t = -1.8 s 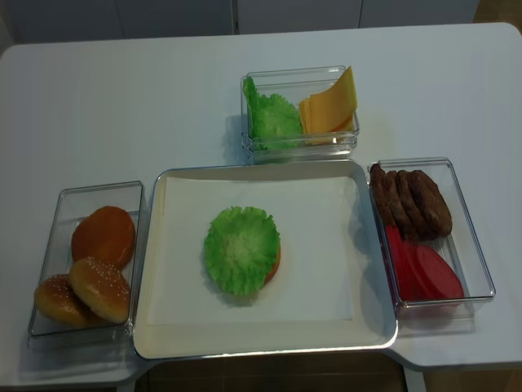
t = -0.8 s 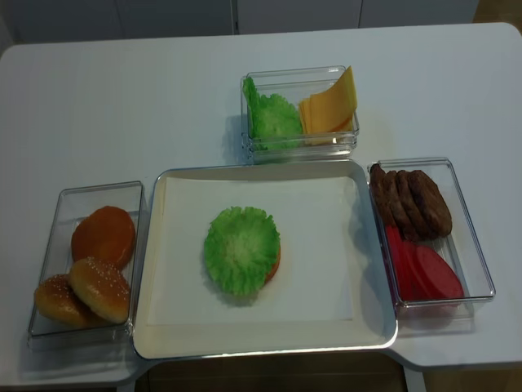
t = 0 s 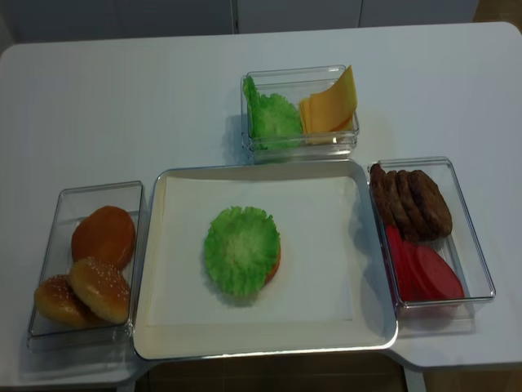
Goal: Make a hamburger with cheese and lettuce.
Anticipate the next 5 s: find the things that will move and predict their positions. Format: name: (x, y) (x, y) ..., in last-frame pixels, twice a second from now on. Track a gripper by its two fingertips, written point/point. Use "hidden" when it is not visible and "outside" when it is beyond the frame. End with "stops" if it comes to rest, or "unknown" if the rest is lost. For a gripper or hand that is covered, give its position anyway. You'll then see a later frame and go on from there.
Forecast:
black robot gripper: outside outside outside outside (411, 262)/(431, 257) (393, 259)/(414, 251) (391, 257)/(411, 249) (388, 258)/(407, 250) (388, 257)/(407, 249) (388, 256)/(407, 247) (391, 254)/(405, 248)

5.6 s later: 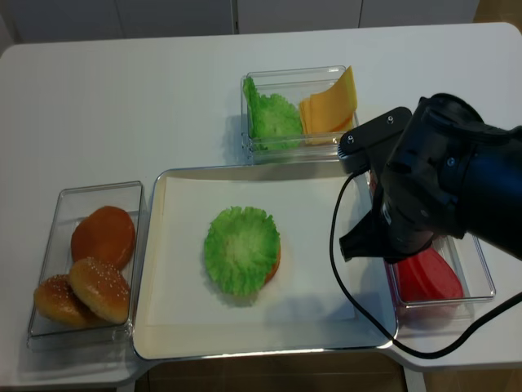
red tomato slice: (399, 253) (401, 243) (404, 232) (403, 214) (375, 205) (313, 210) (278, 211) (268, 216) (268, 220) (267, 223) (267, 224)
black robot gripper: (395, 252)/(402, 248) (398, 236)/(406, 233) (401, 220)/(409, 217) (402, 197)/(411, 195) (375, 188)/(383, 186) (309, 200)/(318, 197) (270, 206)/(279, 201) (260, 213)/(268, 208) (259, 217)/(268, 212) (259, 221)/(267, 216) (258, 222)/(267, 217)

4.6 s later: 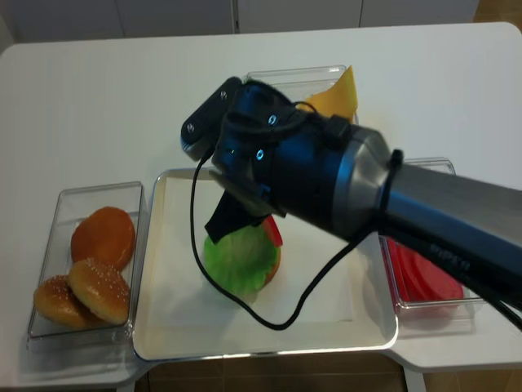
red tomato slice: (267, 224) (266, 224) (266, 226) (264, 230) (260, 234) (249, 249) stops
black robot gripper: (259, 222)/(267, 216) (258, 222)/(266, 217) (256, 225)/(267, 218) (251, 230)/(268, 219) (245, 235)/(268, 220) (239, 239)/(268, 222) (239, 237)/(271, 220) (310, 173)/(343, 161) outside outside outside

